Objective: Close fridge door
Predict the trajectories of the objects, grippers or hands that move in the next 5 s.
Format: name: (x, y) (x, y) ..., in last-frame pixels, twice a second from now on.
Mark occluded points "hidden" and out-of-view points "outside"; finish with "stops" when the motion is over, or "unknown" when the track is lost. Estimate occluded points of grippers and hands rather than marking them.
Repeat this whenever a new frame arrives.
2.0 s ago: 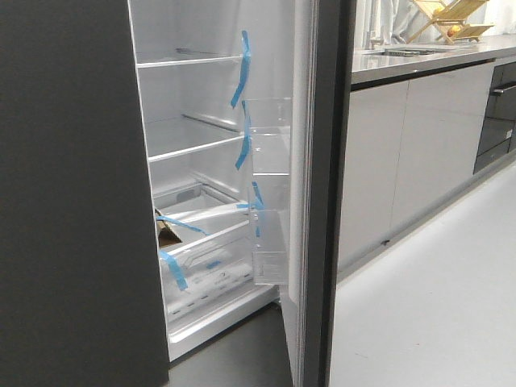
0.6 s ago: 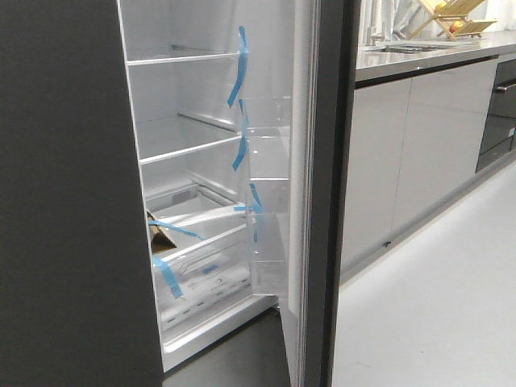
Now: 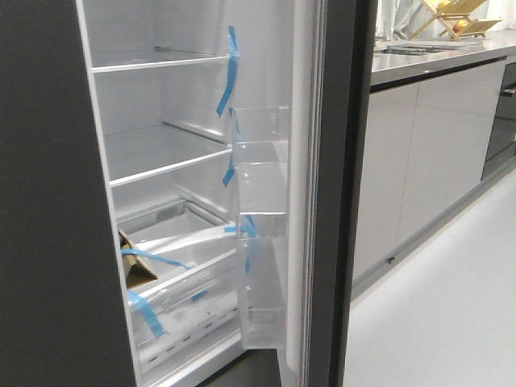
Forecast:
dark gray fridge door: (316, 195) (331, 198) (350, 198) (367, 198) (380, 198) (384, 198) stops

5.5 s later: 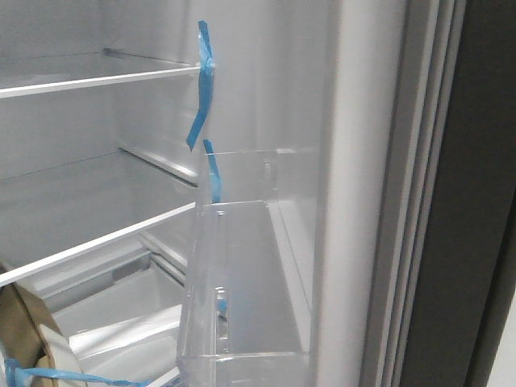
dark gray fridge door: (387, 198) (387, 198) (359, 205) (239, 199) (173, 193) (156, 192) stops

